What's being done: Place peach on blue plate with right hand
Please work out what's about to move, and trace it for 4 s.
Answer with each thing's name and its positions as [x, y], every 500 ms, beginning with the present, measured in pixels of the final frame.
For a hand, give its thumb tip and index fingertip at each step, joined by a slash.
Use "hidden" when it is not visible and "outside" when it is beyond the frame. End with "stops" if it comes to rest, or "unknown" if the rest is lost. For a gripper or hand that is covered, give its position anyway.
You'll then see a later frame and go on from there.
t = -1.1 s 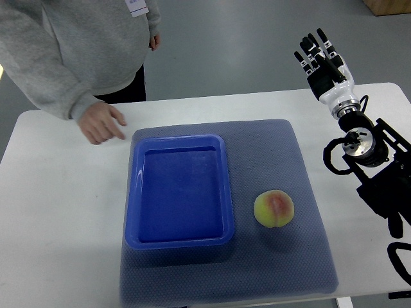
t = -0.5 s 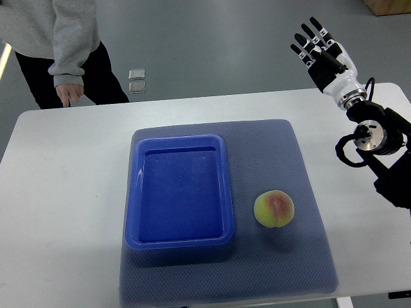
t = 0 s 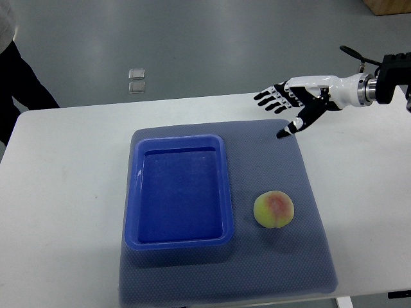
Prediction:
yellow-red peach: [274, 209] [274, 209] [274, 209] [274, 209] [274, 208] [278, 165] [256, 119] [184, 157] [174, 183]
right robot hand: [278, 135]/[255, 98] [286, 171]/[256, 134] [291, 203]/[256, 166] [287, 218]/[255, 179] [281, 225]/[254, 187] [281, 181]/[259, 150] [260, 136]/[237, 105] [189, 173]/[167, 145] [180, 197]/[156, 166]

